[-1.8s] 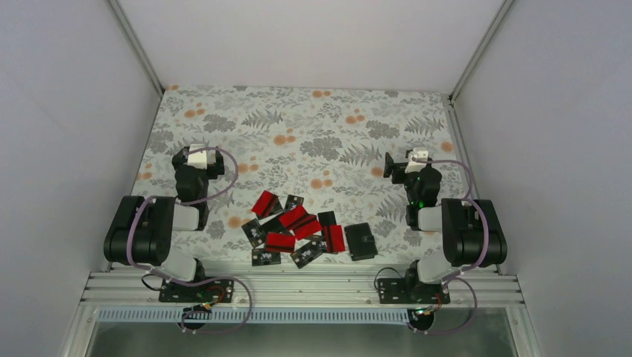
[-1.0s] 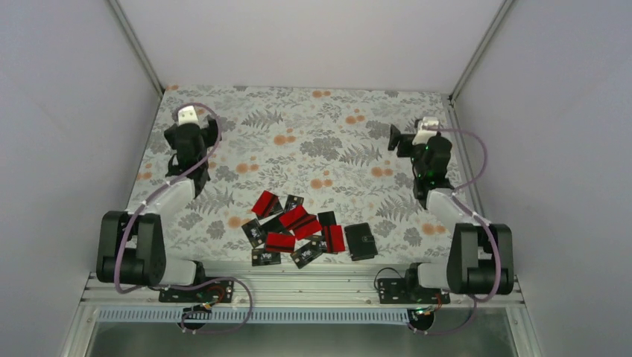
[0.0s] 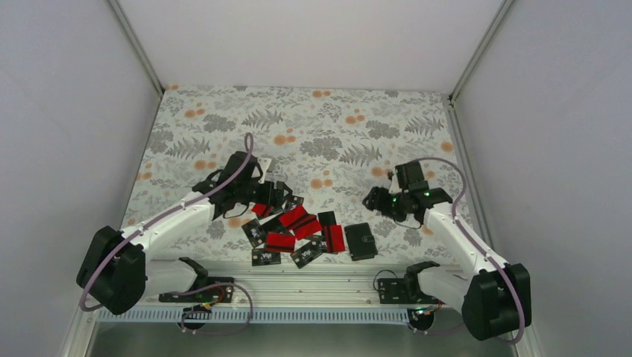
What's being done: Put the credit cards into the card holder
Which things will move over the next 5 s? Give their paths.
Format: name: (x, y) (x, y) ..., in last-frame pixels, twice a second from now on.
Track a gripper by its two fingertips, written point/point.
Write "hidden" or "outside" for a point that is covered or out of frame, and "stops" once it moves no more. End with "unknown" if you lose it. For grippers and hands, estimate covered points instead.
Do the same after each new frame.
black card holder: (360, 241) (360, 241) (359, 241) (355, 238) (355, 226) (355, 201) (350, 162) (335, 122) (319, 110) (312, 113) (310, 114)
robot's left gripper: (269, 188)/(291, 192) (277, 194)/(297, 199) (279, 196)/(298, 200) (281, 198)/(299, 202) (283, 197)/(300, 201) (283, 193)/(300, 195) (289, 167)/(309, 169) (284, 129)/(299, 130) (293, 117)/(300, 124) (301, 117)/(303, 120) (303, 117)/(303, 117)
robot's right gripper: (364, 202)/(382, 209) (362, 227)/(377, 233) (361, 239)/(378, 248) (364, 247)/(371, 251) (367, 239)/(368, 240) (364, 210)/(366, 211) (353, 168)/(355, 169) (342, 130)/(343, 131) (329, 122)/(330, 122) (325, 126)/(325, 126) (324, 125)/(334, 122)

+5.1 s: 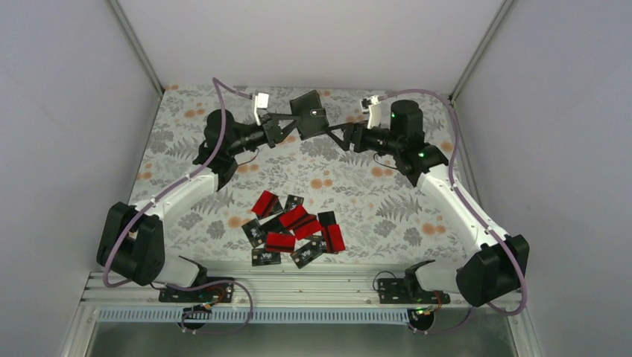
black card holder: (309, 114) (313, 126) (314, 133) (315, 135) (313, 137) (315, 140) (316, 143) (319, 153) (319, 171) (318, 175) (317, 178)
robot's left gripper: (300, 118)/(300, 118) (307, 134)/(308, 134) (309, 134)/(309, 135) (307, 136)/(308, 137) (306, 139)/(307, 139) (308, 142)/(309, 142) (309, 144)/(310, 144) (312, 149)/(313, 149) (304, 169)/(314, 170) (300, 165)/(322, 173) (302, 169)/(322, 178)
robot's right gripper: (327, 130)/(342, 127) (317, 133)/(337, 130) (318, 134)/(340, 133) (348, 134)/(367, 136) (338, 141)/(352, 140) (324, 148)/(335, 148) (327, 145)/(331, 145) (331, 153)/(333, 153) (333, 178)/(334, 179) (329, 180)/(330, 180) (328, 177)/(329, 177)

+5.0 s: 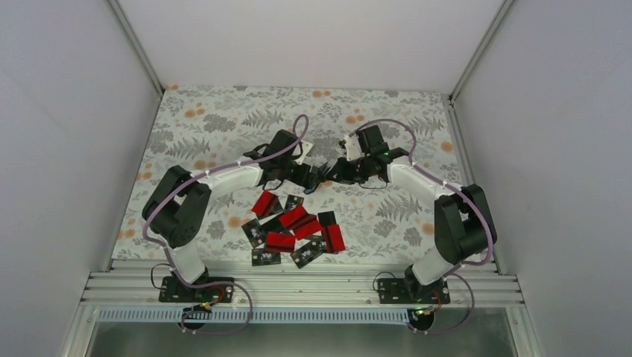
robot's left gripper: (302, 169)/(322, 178) (302, 170)/(318, 177) (302, 170)/(315, 174) (302, 169)/(316, 174) (300, 167)/(313, 171) (288, 174)/(300, 177) (285, 173)/(295, 176) (285, 165)/(300, 170) (289, 166)/(305, 171) (281, 172)/(300, 180) (282, 182)/(300, 190)
robot's right gripper: (328, 177)/(329, 177) (328, 176)/(329, 177) (335, 182)/(337, 182) (339, 183)/(340, 184) (342, 183)/(343, 183) (342, 177)/(343, 177) (343, 169)/(344, 169) (341, 166)/(350, 168) (340, 176)/(352, 178) (339, 197)/(351, 199) (337, 189)/(351, 194)

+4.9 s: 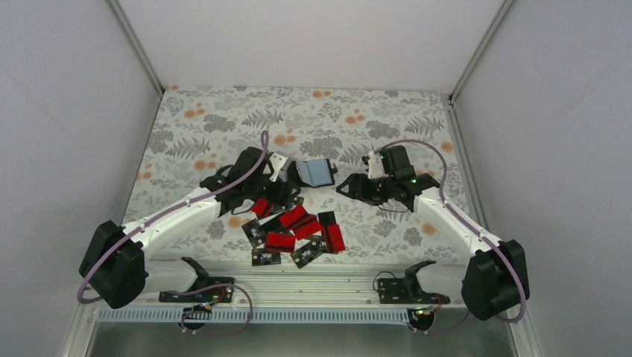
black credit card: (307, 253) (307, 253) (307, 253) (307, 262) (307, 266) (308, 266) (309, 266) (308, 261) (308, 262) (308, 265) (308, 268)
robot's left gripper: (282, 182)/(300, 190) (288, 192)/(304, 201) (296, 222)/(311, 236) (300, 246)/(312, 265) (298, 248)/(308, 268) (298, 247)/(307, 266) (304, 253)/(309, 264) (307, 253)/(312, 262) (305, 249)/(311, 262) (300, 248)/(309, 269) (303, 254)/(307, 263)
robot's right gripper: (337, 190)/(351, 195) (340, 200)/(355, 210) (341, 207)/(358, 218) stops

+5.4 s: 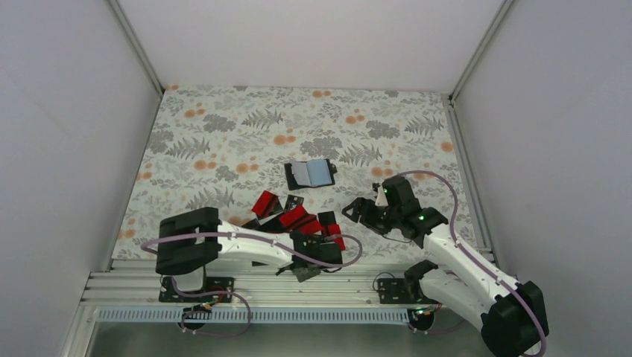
black credit card: (308, 269) (308, 262) (307, 265) (307, 269) (307, 265) (306, 257) (304, 249) (304, 232) (303, 188) (299, 166) (298, 156)
robot's left gripper: (304, 255)/(307, 263) (307, 251)/(310, 257) (299, 247)/(308, 267) (297, 249)/(303, 264) (301, 255)/(303, 263) (302, 250)/(304, 253) (304, 241)/(304, 241) (302, 221)/(302, 221) (299, 189)/(300, 189) (294, 174)/(294, 174) (290, 166)/(290, 166)
robot's right gripper: (343, 211)/(360, 220) (342, 212)/(360, 220) (342, 212)/(359, 221) (341, 212)/(359, 221) (341, 213)/(358, 221) (341, 213)/(358, 221) (340, 214)/(358, 222) (340, 196)/(358, 202) (336, 176)/(354, 175) (332, 170)/(345, 168) (329, 167)/(337, 163)

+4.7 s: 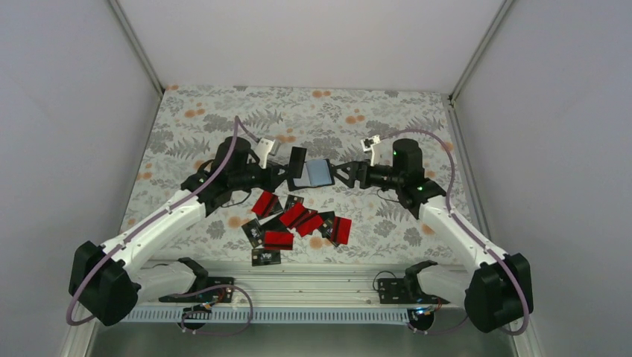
black credit card: (296, 162) (299, 153) (305, 149) (305, 148) (304, 149) (304, 154) (304, 158) stops
robot's left gripper: (291, 171)/(291, 171) (293, 162)/(293, 162) (298, 159)/(298, 159) (298, 160)/(298, 160) (297, 160)/(298, 160) (290, 164)/(296, 169) (284, 161)/(291, 165) (286, 161)/(291, 164) (293, 157)/(295, 159) stops
robot's right gripper: (331, 169)/(342, 167) (329, 167)/(334, 164) (324, 156)/(326, 151) (310, 151)/(310, 148) (306, 151)/(306, 150) (306, 156)/(306, 156) (307, 159)/(307, 159) (307, 161)/(307, 160) (307, 163)/(307, 162) (305, 161)/(305, 161) (307, 162)/(309, 157)

